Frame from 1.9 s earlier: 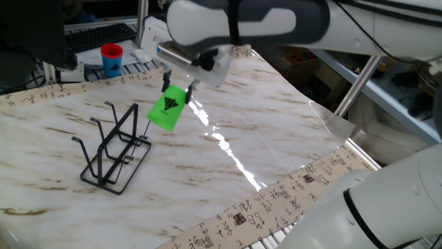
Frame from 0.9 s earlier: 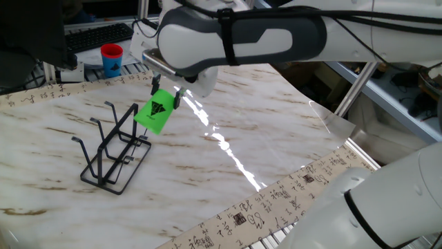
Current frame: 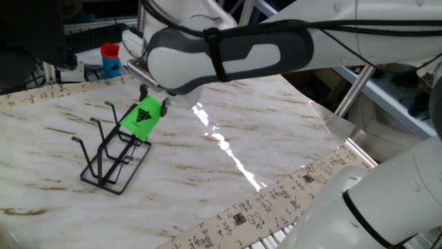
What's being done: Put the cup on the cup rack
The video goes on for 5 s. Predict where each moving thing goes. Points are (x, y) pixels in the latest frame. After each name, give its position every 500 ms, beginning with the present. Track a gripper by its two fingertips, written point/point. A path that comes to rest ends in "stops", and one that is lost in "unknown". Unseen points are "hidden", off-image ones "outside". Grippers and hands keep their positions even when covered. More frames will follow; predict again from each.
green plastic cup: (142, 119) (139, 121) (138, 124) (138, 127) (137, 129) (136, 131) (134, 134) (134, 136) (134, 138) stops
gripper: (161, 113)/(145, 102) (157, 115)/(141, 104) (157, 117)/(141, 106) (157, 121)/(141, 110) (156, 122)/(140, 111) (155, 123)/(139, 112) (153, 125)/(137, 114) (153, 127)/(137, 115) stops

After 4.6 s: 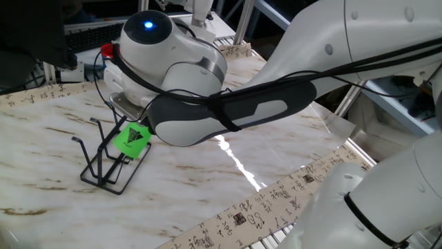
green plastic cup: (133, 139) (133, 141) (133, 142) (132, 145) (128, 147) (125, 149) (124, 151) (125, 150) (126, 154) (127, 159) (128, 164)
gripper: (152, 129)/(137, 117) (153, 129)/(136, 118) (152, 131)/(136, 119) (151, 134)/(135, 122) (149, 136)/(132, 125) (146, 139)/(130, 127) (145, 140)/(129, 128) (146, 139)/(129, 128) (145, 139)/(129, 127) (145, 139)/(129, 127) (151, 143)/(124, 124)

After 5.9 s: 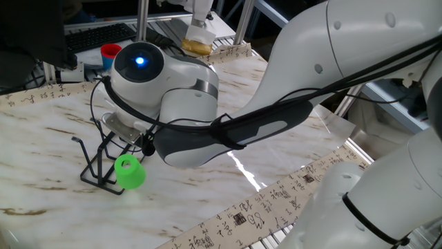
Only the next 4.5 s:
gripper: (151, 144)/(124, 124) (151, 144)/(124, 124) (133, 135)/(133, 135) (135, 132)/(135, 132) (138, 130)/(138, 130) (145, 124)/(145, 124) (154, 120)/(154, 120) (162, 116)/(162, 116) stops

